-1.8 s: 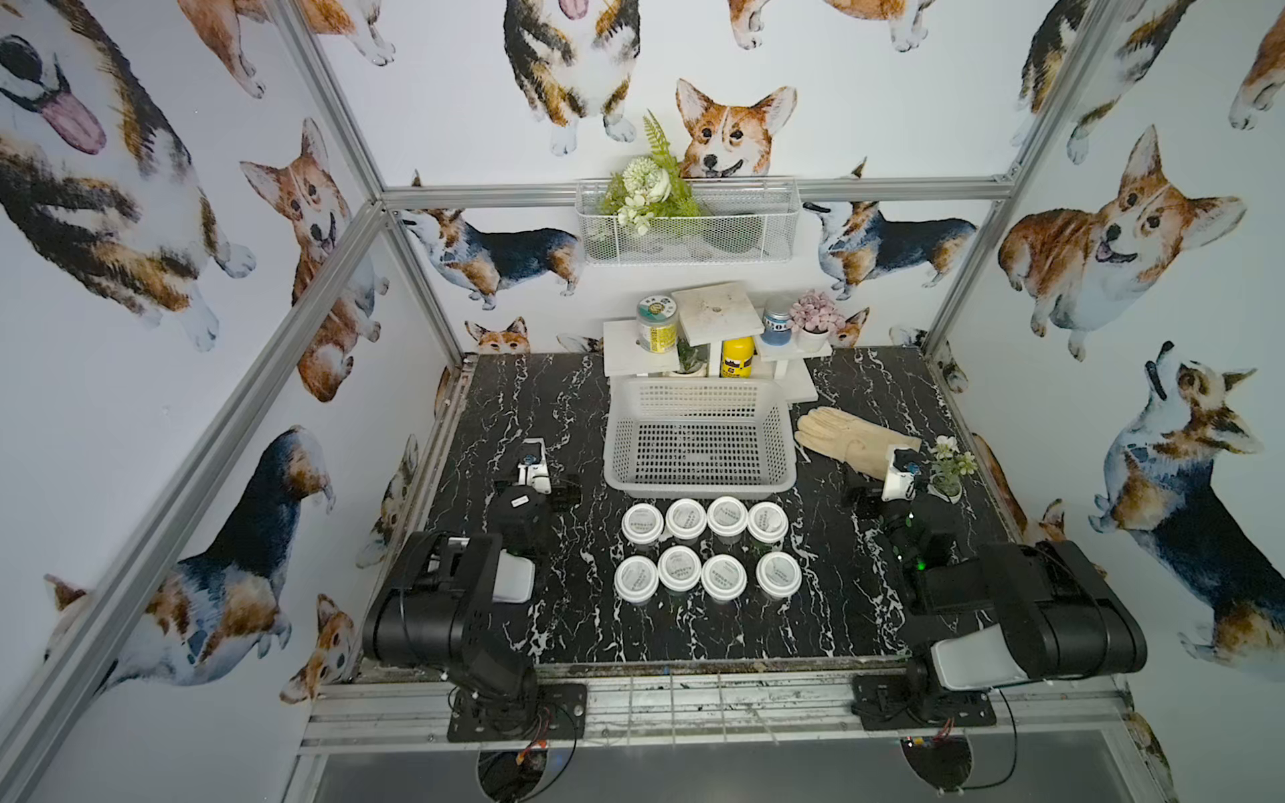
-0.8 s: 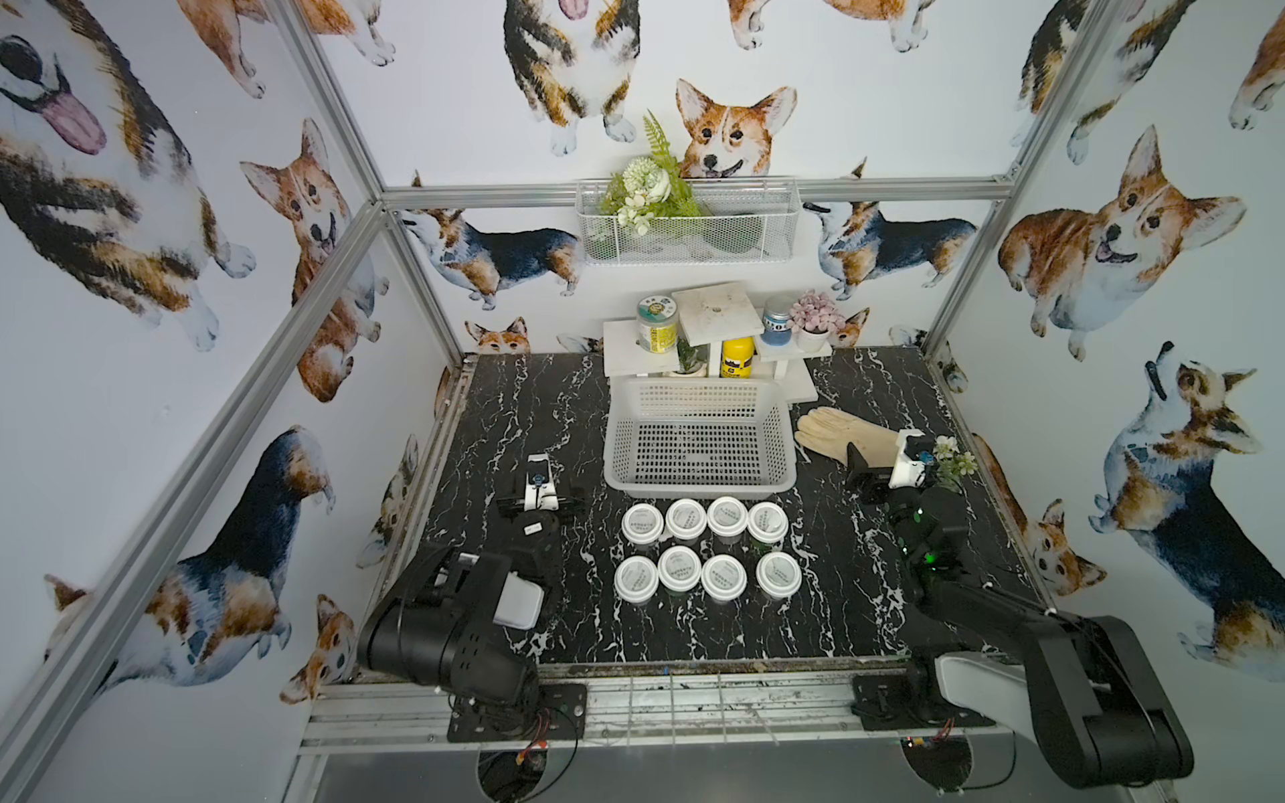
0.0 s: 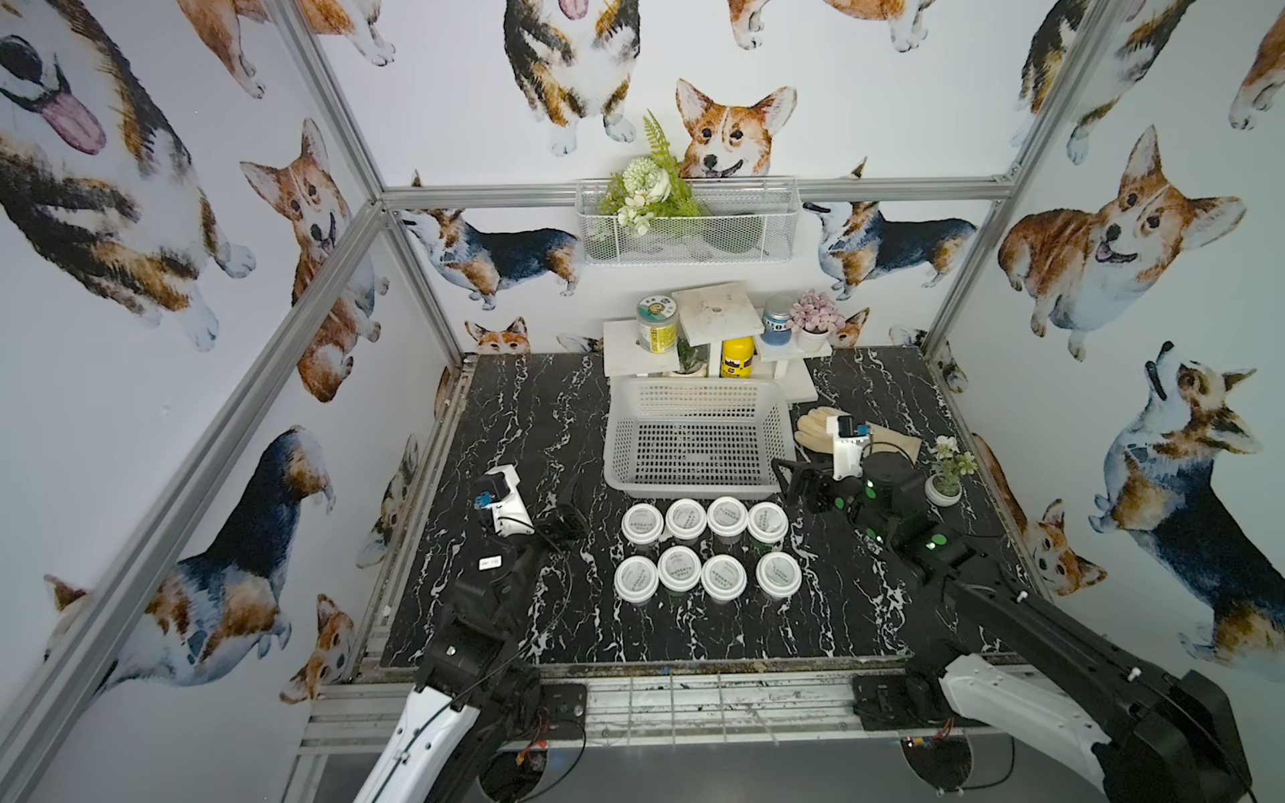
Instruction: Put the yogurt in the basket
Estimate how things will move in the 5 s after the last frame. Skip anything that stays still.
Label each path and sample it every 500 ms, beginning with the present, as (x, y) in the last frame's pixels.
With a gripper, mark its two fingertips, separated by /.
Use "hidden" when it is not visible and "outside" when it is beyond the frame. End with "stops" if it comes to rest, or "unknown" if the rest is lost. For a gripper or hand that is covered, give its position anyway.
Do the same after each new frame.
robot's left gripper: (526, 486)/(578, 478) (568, 495)/(617, 489) (611, 490)/(652, 492) (597, 508)/(640, 504) (614, 518)/(655, 519) (625, 514)/(665, 517) (620, 521)/(661, 525) (621, 518)/(661, 522) stops
robot's right gripper: (775, 461)/(817, 456) (754, 466)/(798, 462) (750, 477)/(794, 471) (751, 476)/(787, 472) (750, 478)/(784, 474) stops

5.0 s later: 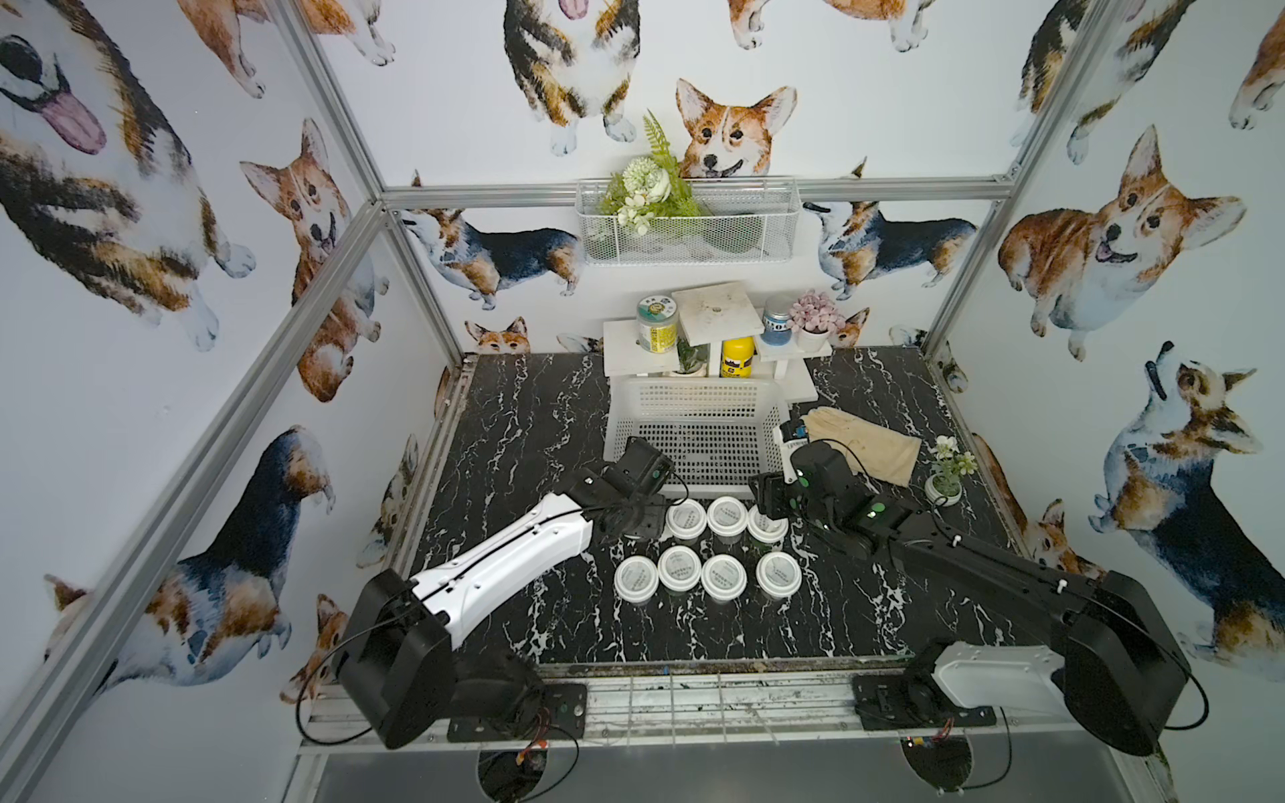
white yogurt cup: (640, 522) (639, 518) (647, 475) (654, 426) (655, 406) (644, 409) stops
robot's left gripper: (620, 511)/(654, 515) (618, 505)/(654, 510) (634, 464)/(670, 470) (640, 413)/(675, 419) (638, 396)/(669, 400) (633, 401)/(663, 404) stops

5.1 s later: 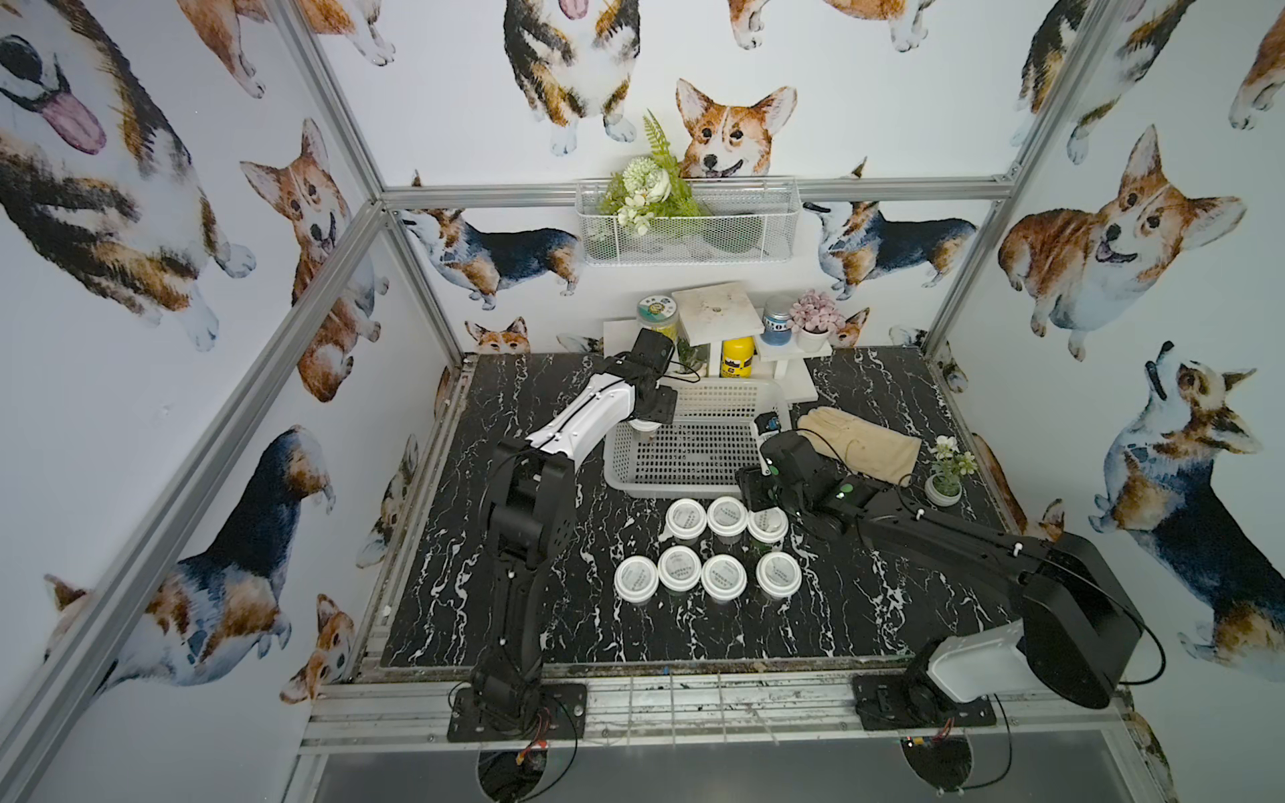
robot's left gripper: (629, 405)/(665, 411) (620, 396)/(660, 401) (575, 441)/(616, 435) (544, 465)/(573, 453) (549, 464)/(581, 449) stops
robot's right gripper: (737, 476)/(763, 470) (735, 477)/(761, 470) (715, 493)/(744, 480) (659, 571)/(688, 546) (617, 600)/(641, 577) (625, 590)/(651, 567) (624, 589)/(651, 562) (623, 593)/(652, 564) (624, 590)/(653, 561) (619, 588)/(647, 559) (612, 586)/(642, 556)

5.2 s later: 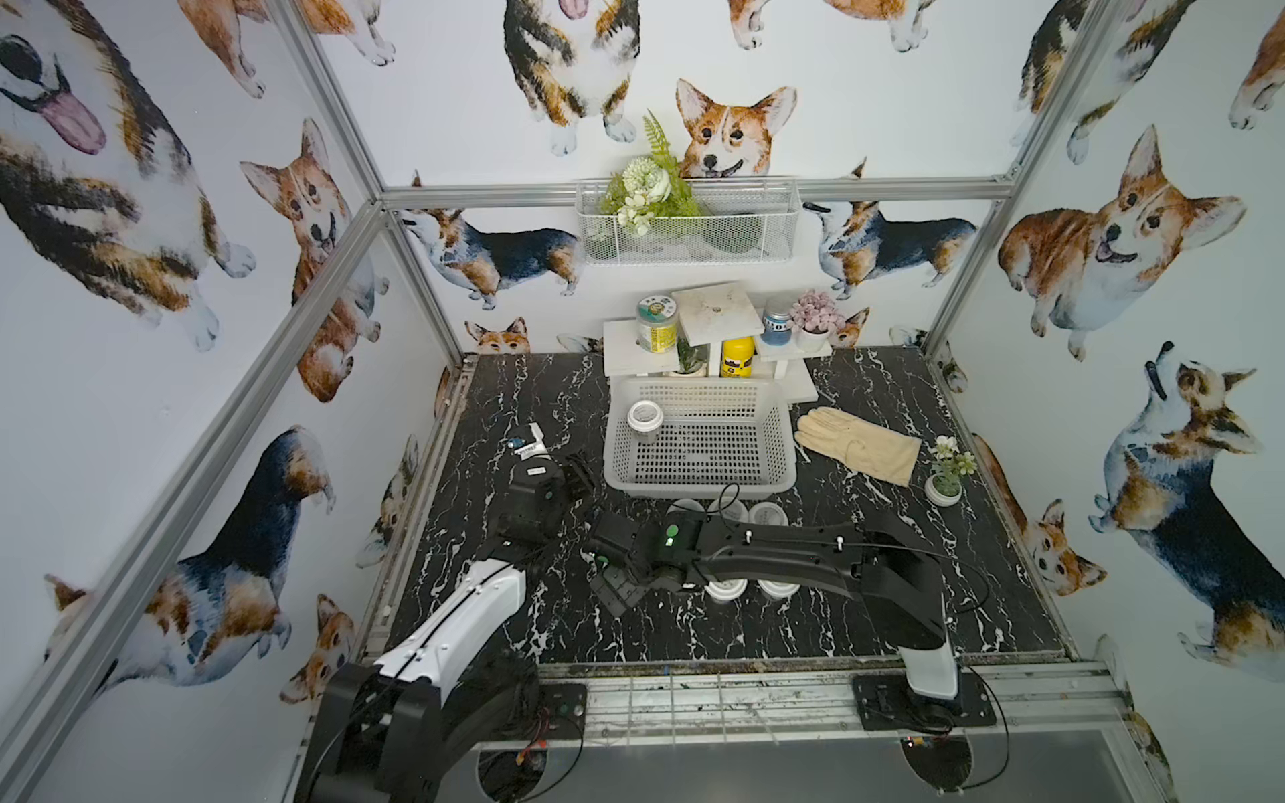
white yogurt cup: hidden hidden hidden hidden hidden (679, 466) (693, 440) (698, 421) (691, 417) (684, 412) (681, 413)
robot's right gripper: (605, 590)/(645, 550) (611, 580)/(637, 554) (611, 582)/(639, 555) (614, 579)/(639, 553) (624, 549)/(652, 525) (652, 497)/(681, 477) (693, 439)/(722, 426) (688, 407)/(717, 398) (683, 411)/(710, 403) (672, 413)/(700, 405) (671, 414)/(699, 405)

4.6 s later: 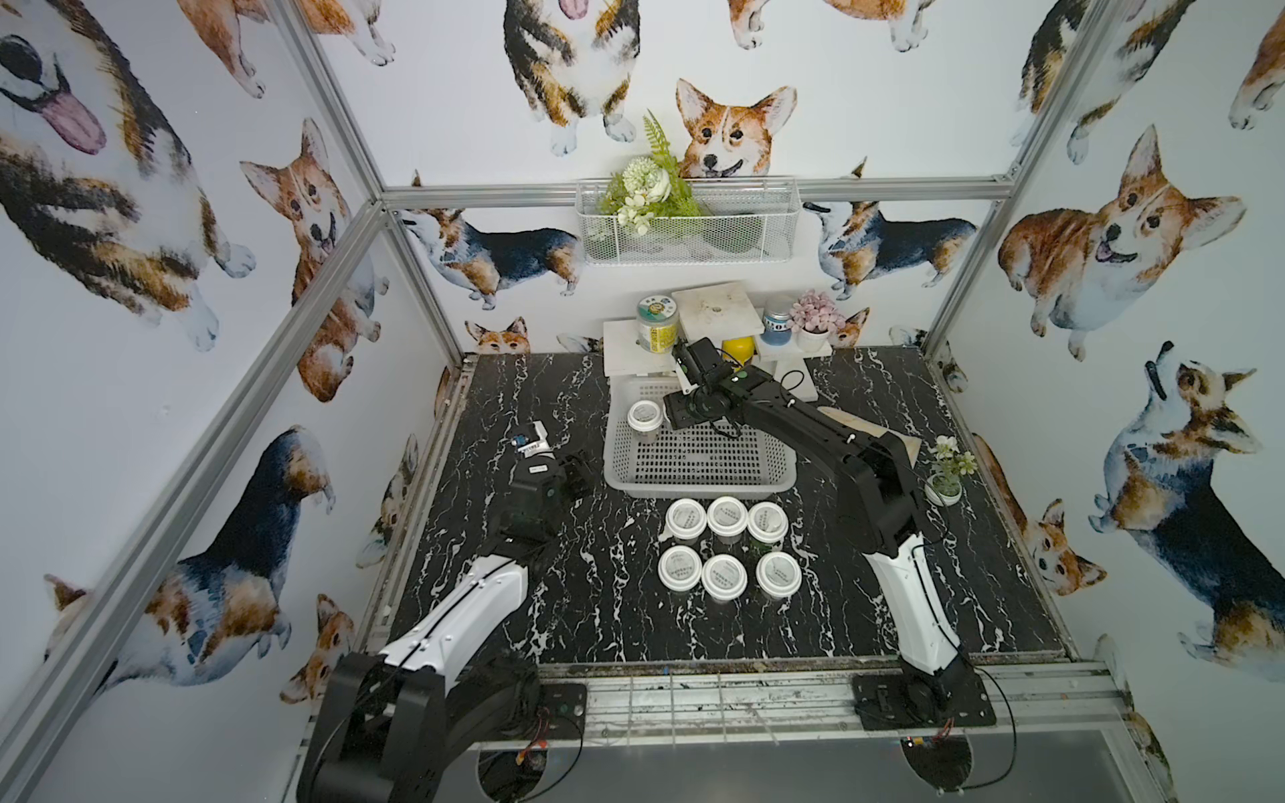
robot's left gripper: (561, 459)/(584, 449) (561, 459)/(584, 449) (561, 459)/(584, 449) (561, 459)/(584, 449) (561, 459)/(584, 450) (561, 459)/(584, 450) (561, 458)/(584, 449) (589, 454)/(624, 449) (633, 503)/(673, 508) (657, 518)/(693, 526) (667, 548)/(704, 558)
robot's right gripper: (670, 413)/(697, 404) (671, 413)/(699, 405) (671, 413)/(698, 404) (667, 419)/(700, 408) (667, 414)/(704, 402) (681, 428)/(707, 420) (680, 427)/(703, 420) (716, 443)/(758, 432) (774, 462)/(823, 461) stops

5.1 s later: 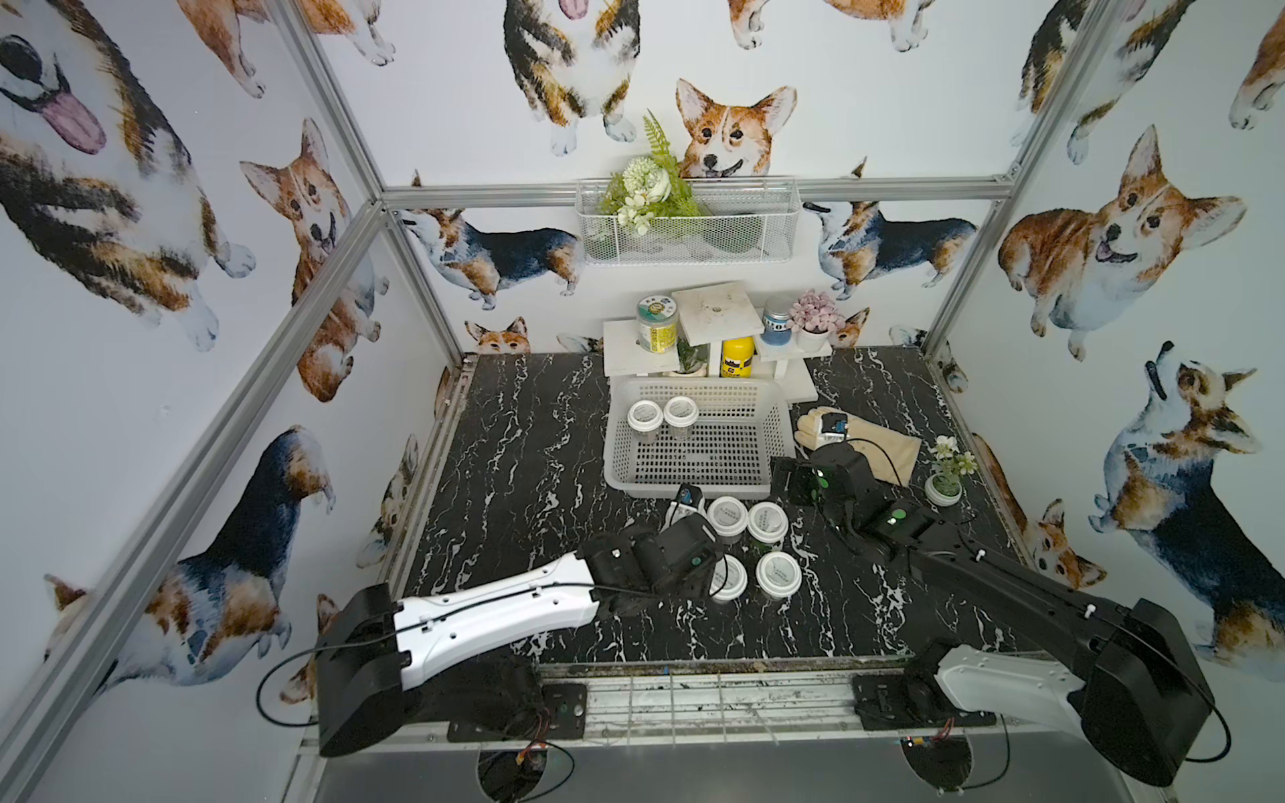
white yogurt cup: (723, 578) (723, 578) (725, 578) (727, 578) (734, 598) (749, 630) (759, 642) stops
robot's left gripper: (672, 550)/(710, 562) (662, 551)/(703, 561) (657, 560)/(697, 569) (664, 564)/(700, 573) (665, 564)/(701, 573) (661, 546)/(712, 558) (672, 553)/(723, 571) (673, 560)/(722, 578) (701, 572)/(748, 599) (733, 605)/(782, 649) (725, 607)/(772, 649)
robot's right gripper: (773, 461)/(822, 464) (769, 463)/(817, 465) (768, 464)/(817, 466) (767, 464)/(815, 465) (766, 464)/(814, 465) (764, 464)/(810, 464) (762, 530)/(800, 519) (767, 603)/(801, 588) (771, 637)/(807, 621) (853, 582)/(882, 585) (852, 568)/(888, 570)

